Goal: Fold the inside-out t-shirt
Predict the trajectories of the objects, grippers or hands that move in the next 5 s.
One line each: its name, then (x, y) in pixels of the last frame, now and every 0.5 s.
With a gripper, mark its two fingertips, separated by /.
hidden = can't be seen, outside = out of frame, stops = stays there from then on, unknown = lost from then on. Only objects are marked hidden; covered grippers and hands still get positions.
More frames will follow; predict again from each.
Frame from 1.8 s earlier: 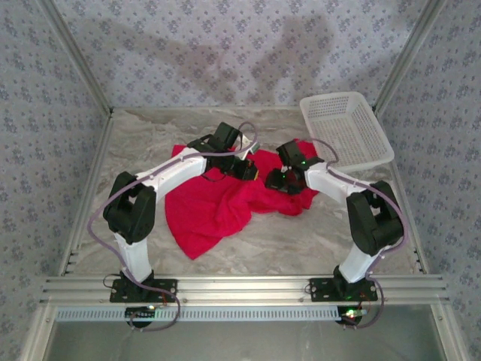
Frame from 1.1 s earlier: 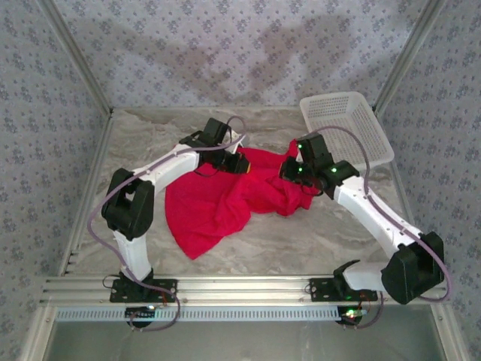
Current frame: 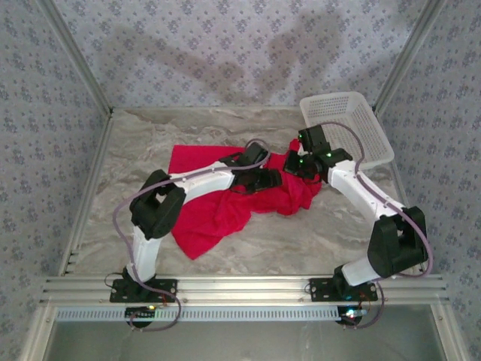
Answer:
robot's left gripper: (263, 188)/(278, 183) (270, 181)/(270, 181) (257, 221)/(257, 221) (263, 203)/(269, 204) (240, 197)/(249, 196) (263, 199)/(275, 201) (255, 191)/(255, 191) (256, 192)/(256, 192) (256, 193)/(256, 193) (254, 194)/(254, 194) (244, 174)/(244, 174)
robot's right gripper: (287, 167)/(287, 167) (301, 168)/(302, 168) (300, 164)/(300, 164) (285, 176)/(292, 178) (275, 198)/(275, 198) (282, 204)/(282, 204) (293, 223)/(293, 223) (288, 215)/(292, 216) (270, 207)/(276, 208) (267, 204)/(273, 205) (267, 173)/(267, 173)

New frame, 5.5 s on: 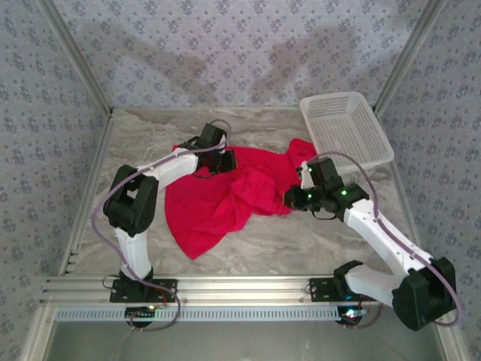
robot's left gripper: (234, 166)/(234, 166) (231, 170)/(231, 170) (228, 164)/(228, 164) (247, 176)/(247, 176) (251, 184)/(251, 184) (249, 184)/(249, 184) (245, 169)/(245, 169) (246, 166)/(246, 166) (245, 168)/(245, 168) (271, 170)/(271, 170) (272, 172)/(272, 172)
robot's right gripper: (284, 200)/(284, 200) (249, 185)/(261, 189) (254, 179)/(254, 179) (283, 212)/(284, 212) (272, 195)/(278, 196) (261, 189)/(261, 189) (277, 160)/(277, 160) (262, 181)/(273, 181) (266, 184)/(266, 184) (305, 187)/(305, 187) (294, 195)/(302, 198)

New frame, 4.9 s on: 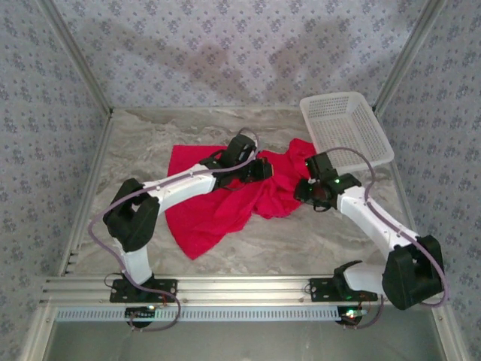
robot's left gripper: (272, 172)/(272, 172) (271, 172)/(271, 172) (267, 173)/(267, 173) (260, 167)/(260, 167) (267, 173)/(267, 173) (268, 173)/(268, 173) (266, 174)/(266, 174) (267, 171)/(267, 171) (260, 175)/(261, 175) (259, 174)/(259, 174) (238, 170)/(249, 169)
robot's right gripper: (298, 194)/(306, 197) (280, 196)/(293, 201) (290, 189)/(290, 189) (299, 186)/(299, 186) (309, 209)/(318, 216) (284, 203)/(299, 207) (290, 172)/(290, 172) (304, 182)/(312, 186) (284, 188)/(294, 193) (279, 189)/(279, 189) (298, 172)/(298, 172)

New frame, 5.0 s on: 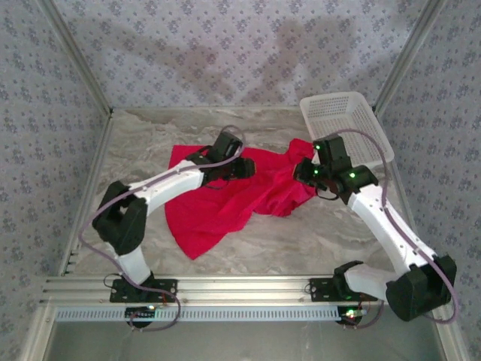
red t-shirt: (230, 189) (232, 188) (232, 188) (234, 184) (247, 165) (219, 125) (215, 119) (221, 178) (224, 181) (227, 186) (228, 181)
robot's left gripper: (241, 170)/(251, 169) (184, 213)/(194, 209) (172, 243)/(182, 238) (183, 243)/(188, 240) (155, 173)/(155, 173) (107, 92)/(107, 92) (47, 50)/(47, 50) (115, 86)/(115, 86) (145, 122)/(155, 114) (173, 175)/(182, 167) (158, 156)/(166, 148)
robot's right gripper: (297, 173)/(297, 173) (313, 178)/(313, 178) (310, 172)/(310, 172) (308, 170)/(308, 170) (319, 133)/(319, 133) (327, 85)/(327, 85) (372, 81)/(372, 81) (315, 77)/(315, 77) (277, 109)/(288, 115) (266, 161)/(278, 166) (261, 137)/(273, 143)

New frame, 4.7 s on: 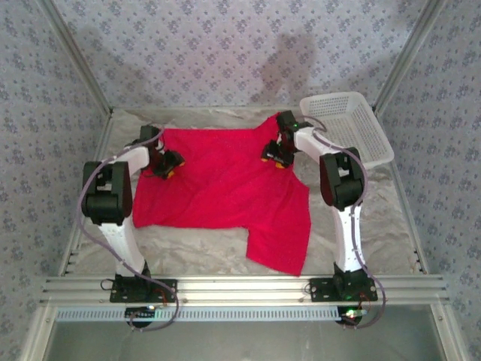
red t-shirt: (228, 187) (228, 177) (227, 167) (226, 162) (226, 162) (225, 160) (222, 158) (222, 158) (222, 158) (222, 158) (210, 140)
robot's left gripper: (173, 172)/(181, 164) (151, 161)/(160, 153) (139, 210)/(149, 201) (146, 211)/(146, 211) (139, 195)/(139, 195) (136, 189)/(136, 189) (146, 184)/(146, 184) (138, 184)/(146, 177) (140, 192)/(147, 185) (145, 188)/(145, 188) (120, 144)/(120, 144)
robot's right gripper: (265, 160)/(277, 165) (268, 142)/(281, 147) (270, 164)/(285, 168) (283, 197)/(299, 201) (286, 233)/(300, 235) (289, 214)/(289, 214) (299, 194)/(299, 194) (297, 199)/(297, 199) (295, 199)/(295, 199) (291, 201)/(291, 201) (302, 157)/(302, 157)

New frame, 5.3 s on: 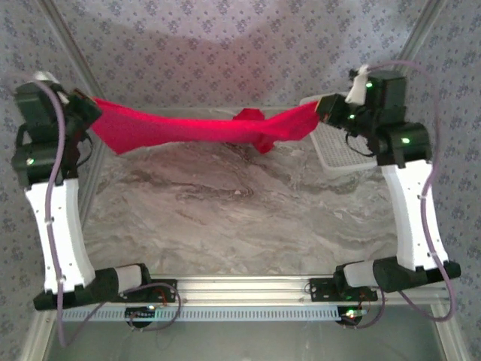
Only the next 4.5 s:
red t-shirt: (203, 129) (211, 156) (226, 188) (234, 189) (235, 189) (226, 197) (225, 198) (225, 198) (225, 197) (230, 187)
robot's left gripper: (85, 101)/(85, 101) (27, 83)/(27, 83) (122, 115)/(122, 115) (135, 141)/(147, 131) (162, 185)/(174, 174) (147, 201)/(157, 188) (148, 190)/(161, 179) (150, 181)/(162, 171) (154, 183)/(166, 173) (158, 181)/(170, 171)
robot's right gripper: (320, 106)/(320, 106) (393, 85)/(393, 85) (318, 81)/(318, 81) (278, 117)/(292, 125) (266, 155)/(281, 160) (272, 200)/(287, 205) (262, 157)/(276, 162) (264, 140)/(271, 144) (263, 131)/(263, 131) (246, 88)/(259, 101)

